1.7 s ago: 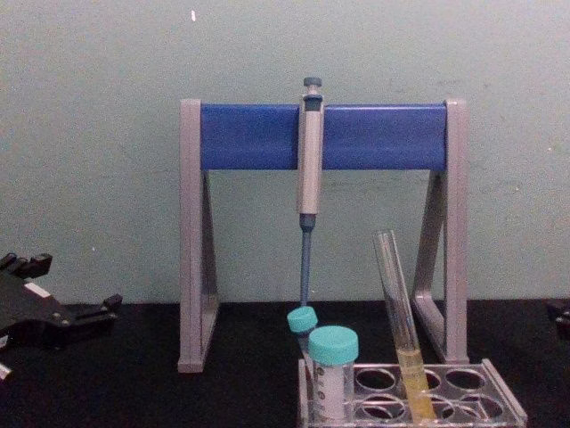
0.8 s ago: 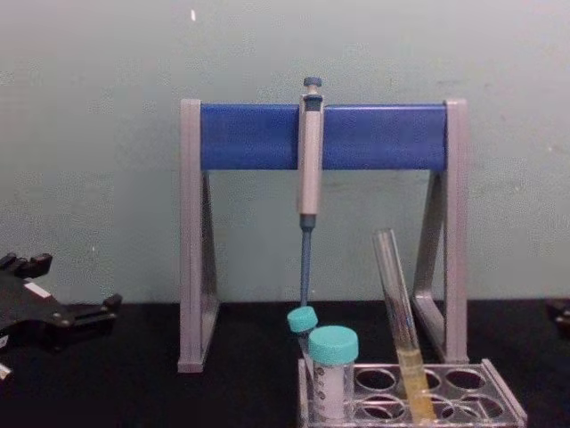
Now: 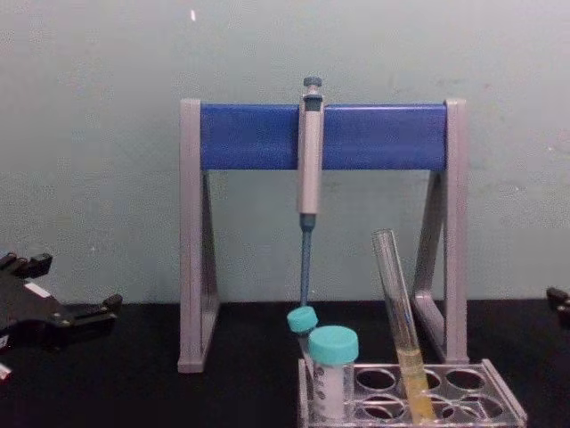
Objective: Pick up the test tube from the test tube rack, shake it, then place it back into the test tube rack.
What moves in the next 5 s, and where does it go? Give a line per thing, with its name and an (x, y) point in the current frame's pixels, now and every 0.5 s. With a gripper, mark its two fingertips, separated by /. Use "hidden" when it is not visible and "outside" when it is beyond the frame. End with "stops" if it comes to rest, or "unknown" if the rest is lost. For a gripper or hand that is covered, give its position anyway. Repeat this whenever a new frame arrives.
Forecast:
glass test tube with yellow liquid: (404, 333) (404, 333) (404, 333) (404, 333) (404, 333) (404, 333) (405, 333) (405, 333) (406, 333) (408, 330) (422, 270)
robot's right gripper: (556, 295)/outside (529, 263)/outside (444, 273)/(502, 227) (383, 291)/(440, 254) (368, 299)/(424, 266) (364, 301)/(419, 269) (365, 301)/(419, 269) (374, 295)/(407, 275) (388, 288)/(400, 281) (388, 288)/(400, 281) (408, 222)/(420, 217)

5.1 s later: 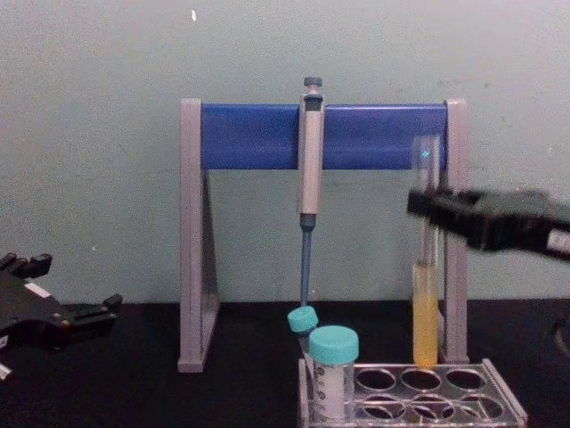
glass test tube with yellow liquid: (426, 251) (455, 177) (454, 178) (438, 198) (483, 235) (497, 220) (450, 203) (464, 220) (498, 221) (476, 195) (429, 188)
robot's right gripper: (416, 201)/(428, 196) (454, 122)/(467, 120) (453, 125)/(466, 122) (433, 140)/(444, 136) (475, 181)/(483, 177) (500, 172)/(512, 166) (443, 150)/(456, 146) (445, 162)/(453, 159) (509, 177)/(518, 172) (473, 142)/(485, 136) (421, 128)/(431, 126)

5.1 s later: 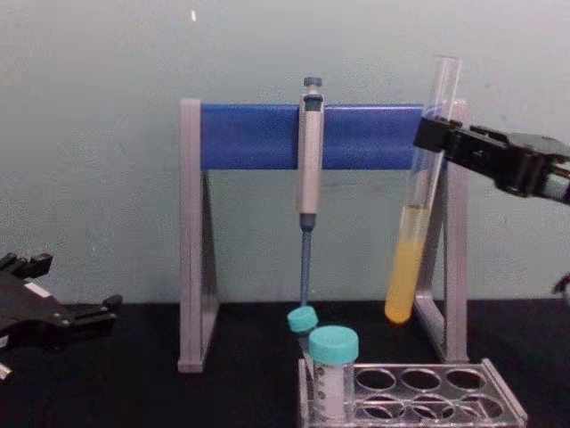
glass test tube with yellow liquid: (422, 190) (499, 232) (497, 201) (464, 179) (449, 199) (454, 221) (445, 236) (436, 261) (426, 287) (420, 308) (417, 324)
robot's right gripper: (423, 130)/(432, 128) (496, 173)/(502, 167) (498, 154)/(509, 147) (456, 119)/(467, 116) (452, 144)/(459, 140) (450, 166)/(459, 160) (439, 181)/(448, 175) (428, 205)/(437, 199) (416, 235)/(426, 229) (409, 261)/(418, 254) (406, 276)/(415, 268)

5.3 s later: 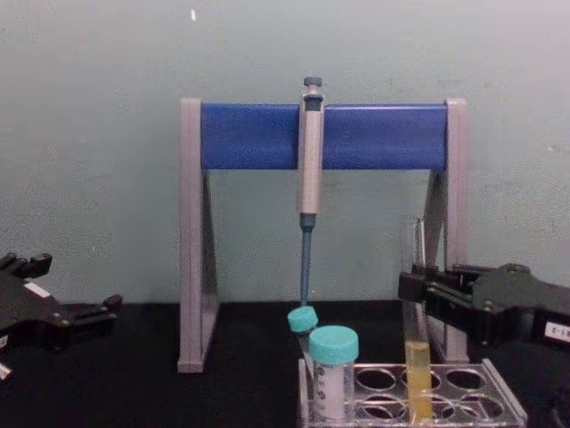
glass test tube with yellow liquid: (416, 327) (416, 332) (416, 333) (416, 333) (410, 333) stops
robot's right gripper: (404, 281)/(413, 273) (403, 288)/(412, 279) (403, 288)/(413, 280) (403, 288)/(413, 280) (396, 291)/(415, 275) (386, 300)/(424, 268) (385, 302)/(426, 267) (439, 185)/(492, 168) (509, 249)/outside (512, 319)/outside (512, 318)/outside

